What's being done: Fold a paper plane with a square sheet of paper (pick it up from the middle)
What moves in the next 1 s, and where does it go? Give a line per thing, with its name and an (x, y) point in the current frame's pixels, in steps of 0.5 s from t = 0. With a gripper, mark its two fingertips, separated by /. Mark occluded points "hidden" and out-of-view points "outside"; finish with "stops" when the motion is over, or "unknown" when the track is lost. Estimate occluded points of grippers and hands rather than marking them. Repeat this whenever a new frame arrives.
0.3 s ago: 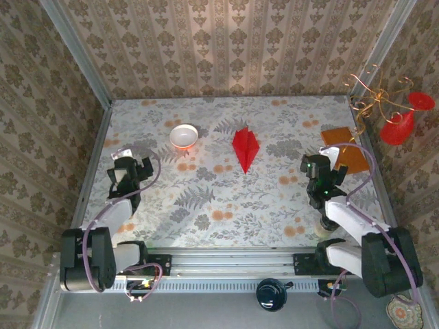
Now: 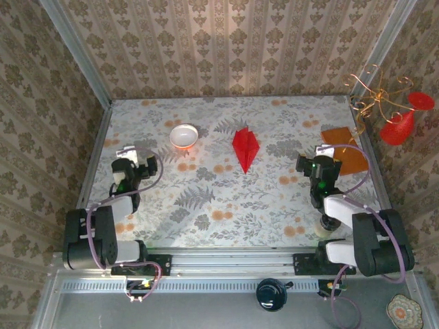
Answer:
robot's right gripper: (307, 155)/(332, 160) (298, 155)/(322, 157) (298, 152)/(321, 154)

